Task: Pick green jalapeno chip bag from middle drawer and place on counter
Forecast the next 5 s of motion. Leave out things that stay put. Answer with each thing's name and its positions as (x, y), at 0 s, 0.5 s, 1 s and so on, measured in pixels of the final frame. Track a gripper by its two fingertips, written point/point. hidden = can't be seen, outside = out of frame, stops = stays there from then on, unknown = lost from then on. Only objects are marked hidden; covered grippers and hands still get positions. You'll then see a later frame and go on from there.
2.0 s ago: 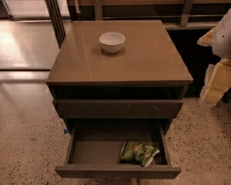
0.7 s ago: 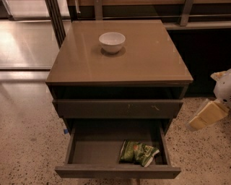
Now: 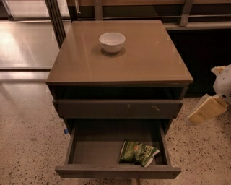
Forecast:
robot gripper: (188, 123)/(187, 120) (191, 126)/(189, 122) (187, 128)/(185, 123) (177, 131)/(176, 127) (162, 137)/(161, 133) (154, 148)/(152, 144) (147, 155)/(145, 152) (136, 159)/(135, 154) (135, 159)/(135, 154) (134, 157)/(134, 151) (134, 155)/(133, 148)

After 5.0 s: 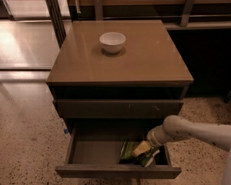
green jalapeno chip bag: (139, 153) (139, 153) (139, 153) (139, 153) (138, 153) (139, 152) (140, 152) (143, 150) (149, 146) (148, 143) (148, 139)
robot gripper: (134, 155)/(133, 148) (130, 155)/(131, 147) (130, 157)/(131, 147) (130, 157)/(132, 147) (132, 152)/(134, 148) (133, 152)/(134, 147) (134, 151)/(135, 147) (137, 148)/(139, 144) (143, 146)/(146, 139) (142, 143)/(145, 135) (142, 140)/(145, 131)

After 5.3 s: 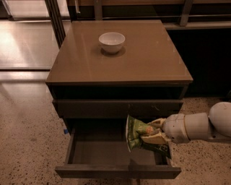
green jalapeno chip bag: (147, 136) (145, 121) (144, 104) (146, 89) (148, 74) (150, 64) (148, 61) (157, 47) (161, 40) (161, 39) (158, 42)
robot gripper: (141, 137)/(144, 128) (138, 123)/(141, 111) (136, 106)/(140, 93) (137, 92)/(142, 77) (138, 77)/(145, 61) (139, 66)/(146, 51) (137, 64)/(144, 49) (147, 49)/(153, 35) (151, 42)/(157, 29) (152, 40)/(157, 29) (150, 43)/(155, 33)

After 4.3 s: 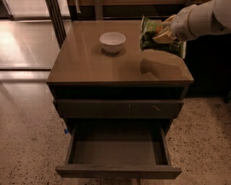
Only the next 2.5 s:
green jalapeno chip bag: (162, 38) (159, 41) (157, 44) (155, 48) stops
robot gripper: (153, 39)/(158, 28) (151, 42)/(156, 32) (148, 45)/(153, 35) (147, 48)/(152, 38) stops

